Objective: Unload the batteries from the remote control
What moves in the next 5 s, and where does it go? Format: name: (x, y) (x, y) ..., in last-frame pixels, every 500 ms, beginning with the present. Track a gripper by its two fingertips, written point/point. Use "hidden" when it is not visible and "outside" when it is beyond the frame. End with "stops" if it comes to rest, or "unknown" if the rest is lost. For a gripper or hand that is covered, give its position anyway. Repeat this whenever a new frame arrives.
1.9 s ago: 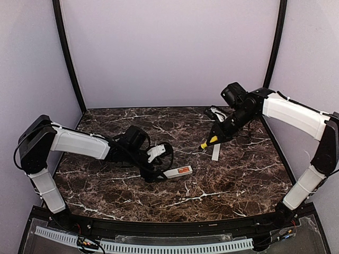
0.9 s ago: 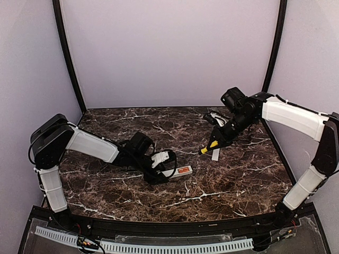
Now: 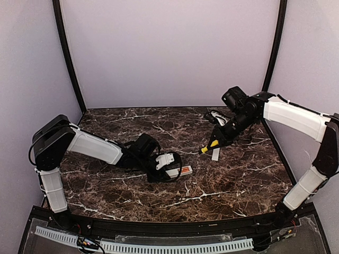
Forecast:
white remote control: (175, 173) (175, 172) (176, 170) (178, 166) (179, 164) (179, 164) (180, 164) (180, 165) (180, 166) (178, 168) (178, 171)
yellow-handled screwdriver: (206, 149) (206, 150) (206, 149) (207, 147) (207, 146) (203, 148) (205, 151) (205, 152) (205, 154) (204, 155) (203, 159)
orange battery: (183, 169) (183, 169) (184, 166) (186, 162) (187, 160) (187, 160) (188, 161) (188, 162) (187, 163) (187, 165) (186, 168)
orange battery: (184, 171) (184, 171) (185, 168) (186, 165) (187, 162) (188, 163) (188, 163) (188, 164) (188, 165) (187, 167) (187, 171)
robot's left gripper: (167, 172)/(169, 179) (168, 172)/(169, 178) (169, 167)/(170, 172) (169, 162)/(171, 168) (170, 163)/(172, 169) (171, 164)/(172, 170) (171, 164)/(173, 170) (172, 165)/(173, 171) (171, 166)/(173, 172) (171, 167)/(172, 173) (170, 170)/(172, 176)
robot's right gripper: (209, 148)/(211, 147) (209, 149)/(211, 148) (210, 150)/(212, 149) (213, 146)/(215, 146) (210, 145)/(212, 144) (206, 147)/(209, 147) (208, 150)/(210, 149) (208, 150)/(211, 150) (208, 152)/(211, 152) (207, 154)/(210, 154) (206, 158)/(209, 157)

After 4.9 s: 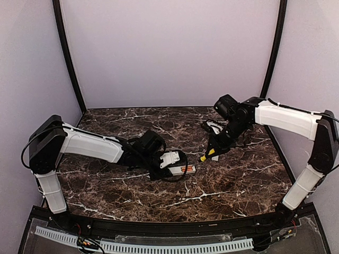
yellow-handled screwdriver: (203, 158) (201, 160) (201, 161) (200, 160) (199, 161) (196, 161) (196, 162) (200, 164) (202, 165) stops
robot's right gripper: (206, 157)/(209, 156) (204, 159)/(207, 159) (203, 159)/(206, 159) (202, 159)/(204, 158) (201, 159)/(204, 158) (197, 160)/(200, 159) (197, 160)/(199, 159) (202, 164)/(205, 163) (206, 165)/(208, 164) (207, 166)/(209, 165) (207, 168)/(209, 168)

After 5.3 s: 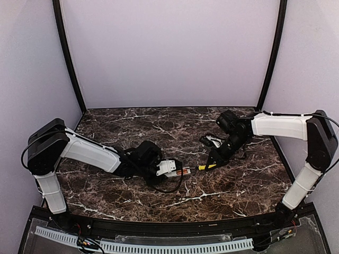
yellow-handled screwdriver: (201, 168) (200, 168) (200, 168) (199, 169) (199, 170) (199, 168) (199, 168) (198, 170) (192, 165) (195, 161) (194, 163)
orange battery: (182, 171) (181, 169) (180, 169) (179, 170) (179, 171) (179, 171) (179, 171) (179, 171) (211, 201) (225, 204) (232, 203)
robot's right gripper: (206, 170)/(208, 170) (206, 171)/(208, 171) (206, 171)/(208, 170) (205, 172)/(207, 171) (205, 172)/(206, 172) (204, 171)/(206, 171) (204, 170)/(206, 169) (204, 171)/(206, 171) (197, 169)/(199, 168) (201, 163)/(203, 162) (202, 166)/(204, 165)

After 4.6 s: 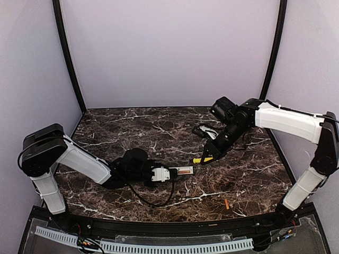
white remote control: (175, 171) (171, 175) (169, 176) (169, 177) (169, 178) (169, 179) stops
yellow-handled screwdriver: (195, 161) (194, 163) (194, 161) (194, 162) (193, 168) (194, 172) (193, 172) (192, 173) (191, 175) (189, 175) (188, 175)
orange battery: (227, 204) (233, 203) (237, 202) stops
orange battery: (184, 172) (180, 177) (178, 177) (178, 179) (178, 180) (178, 181) (177, 182) (177, 183) (176, 184) (176, 184) (173, 184)
robot's left gripper: (168, 168)/(168, 174) (164, 172)/(163, 178) (163, 171)/(162, 178) (162, 173)/(161, 180) (162, 174)/(161, 181) (162, 174)/(161, 181) (161, 175)/(161, 182) (161, 175)/(160, 182) (160, 175)/(159, 182) stops
robot's right gripper: (202, 163)/(204, 163) (201, 166)/(203, 164) (202, 163)/(203, 161) (202, 163)/(202, 160) (201, 169)/(201, 166) (202, 172)/(202, 169) (202, 171)/(201, 168) (201, 173)/(200, 170) (199, 174)/(199, 171) (197, 175)/(197, 172) (196, 174)/(196, 172)

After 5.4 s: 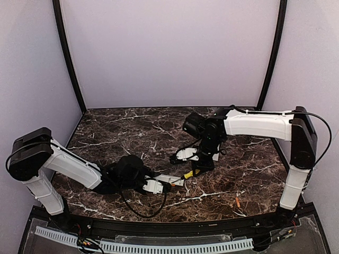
white remote control: (167, 179) (167, 179) (167, 174) (165, 168) (156, 153) (134, 142) (119, 141) (114, 149) (114, 154) stops
yellow-handled screwdriver: (186, 176) (186, 176) (186, 169) (186, 162) (186, 150) (188, 135) (189, 130) (188, 130) (187, 131) (187, 130) (185, 124)
orange battery: (169, 185) (156, 198) (153, 201) stops
robot's left gripper: (159, 173)/(158, 179) (159, 173)/(158, 179) (159, 171)/(158, 178) (156, 164)/(157, 171) (147, 155)/(149, 162) (128, 142)/(133, 146) (113, 145)/(119, 147) (111, 155)/(116, 156) (111, 158)/(116, 158) (106, 159)/(120, 160) (105, 145)/(122, 147)
robot's right gripper: (195, 176)/(194, 173) (194, 176)/(193, 173) (195, 174)/(195, 171) (195, 164)/(195, 161) (194, 154)/(194, 150) (194, 136)/(195, 133) (194, 135)/(196, 132) (193, 136)/(195, 134) (192, 136)/(194, 134) (191, 136)/(193, 134) (190, 133)/(192, 131)

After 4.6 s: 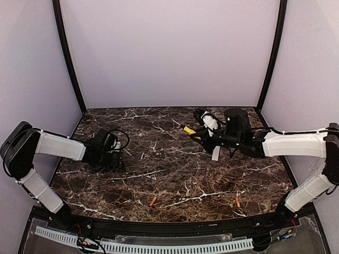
yellow-handled screwdriver: (186, 130) (185, 123) (177, 117) (168, 117) (165, 118) (160, 120) (145, 124) (134, 150) (131, 158) stops
robot's left gripper: (105, 159)/(121, 160) (110, 139)/(126, 140) (146, 128)/(153, 127) (165, 122)/(167, 120) (167, 116)/(167, 115) (167, 120)/(168, 119) (148, 122)/(150, 121) (135, 148)/(137, 148) (131, 156)/(133, 156) (127, 155)/(135, 156) (125, 150)/(139, 152)
robot's right gripper: (191, 135)/(193, 133) (188, 130)/(190, 129) (178, 124)/(180, 123) (169, 126)/(171, 124) (167, 127)/(168, 125) (162, 131)/(175, 119) (177, 131)/(193, 118) (189, 134)/(206, 122) (193, 136)/(210, 124) (194, 136)/(211, 124) (200, 132)/(217, 121)

